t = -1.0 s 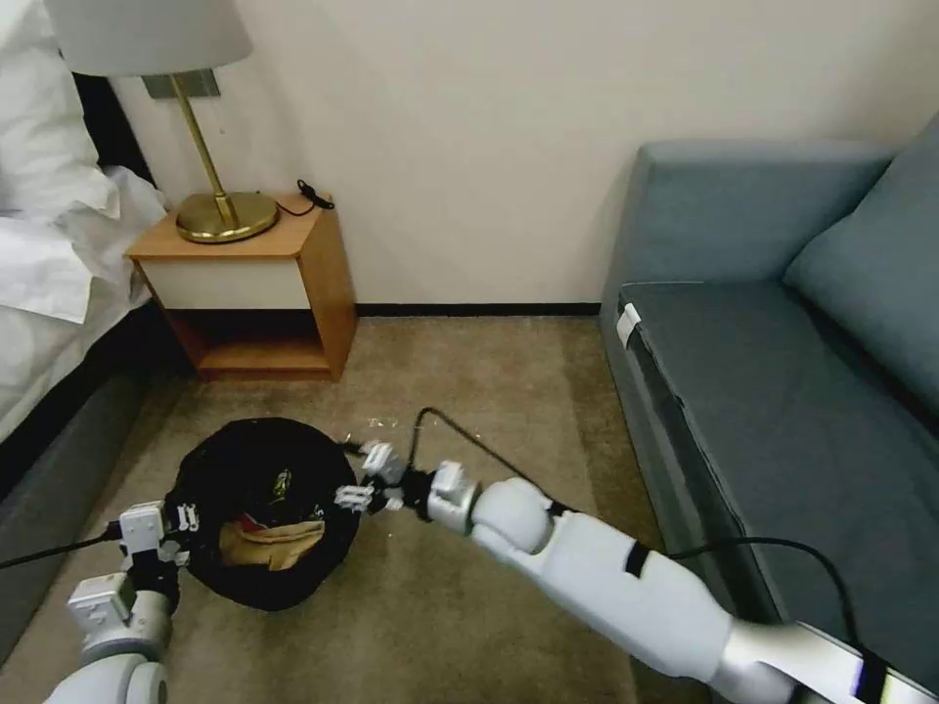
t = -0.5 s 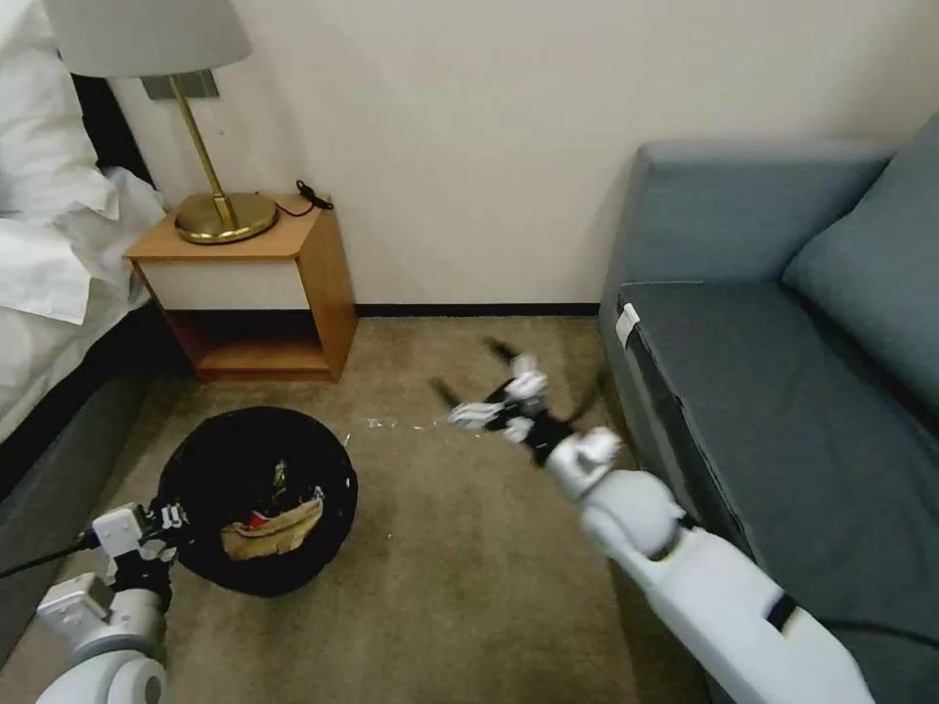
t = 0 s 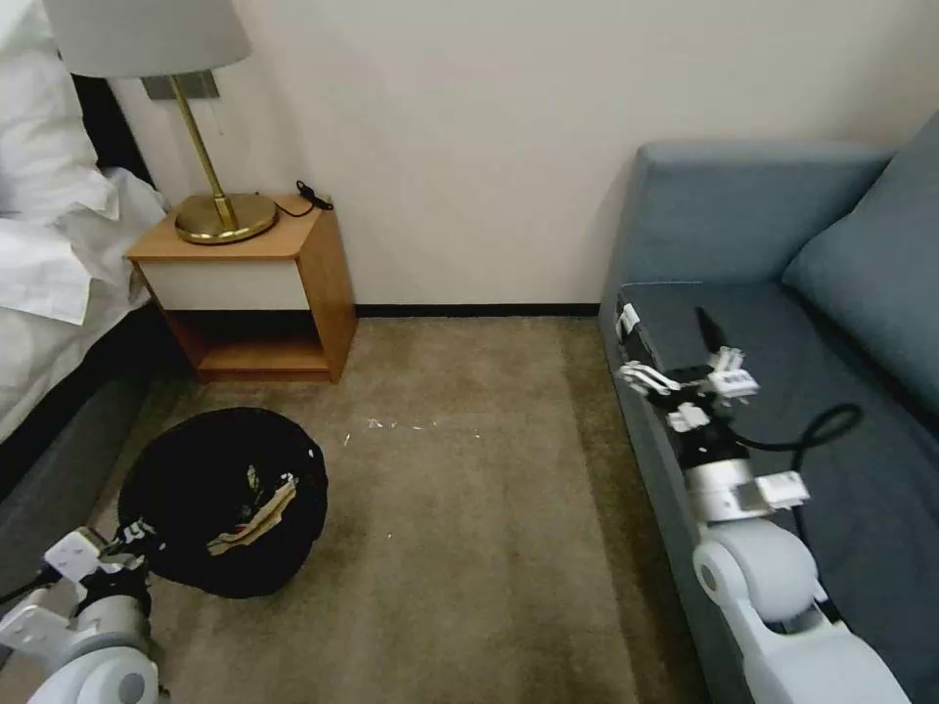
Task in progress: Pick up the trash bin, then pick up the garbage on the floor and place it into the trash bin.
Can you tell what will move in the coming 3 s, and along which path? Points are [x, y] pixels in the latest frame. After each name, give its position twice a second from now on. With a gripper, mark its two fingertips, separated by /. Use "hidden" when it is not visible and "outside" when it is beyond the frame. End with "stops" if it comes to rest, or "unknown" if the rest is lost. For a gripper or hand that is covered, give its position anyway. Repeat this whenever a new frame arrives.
trash bin with black liner: [223, 503] [251, 515] [251, 540] stops
robot's left gripper: [134, 513]/[138, 509] [165, 541]/[168, 537] [144, 568]/[162, 541] [68, 450]/[153, 419] [157, 420]/[245, 410] [226, 433]/[296, 425] [226, 433]/[295, 425]
robot's right gripper: [703, 314]/[626, 324] [769, 350]/[683, 349] [758, 345]/[670, 348] [734, 367]/[650, 371] [713, 412]/[632, 413] [727, 412]/[640, 413] [726, 412]/[640, 412]

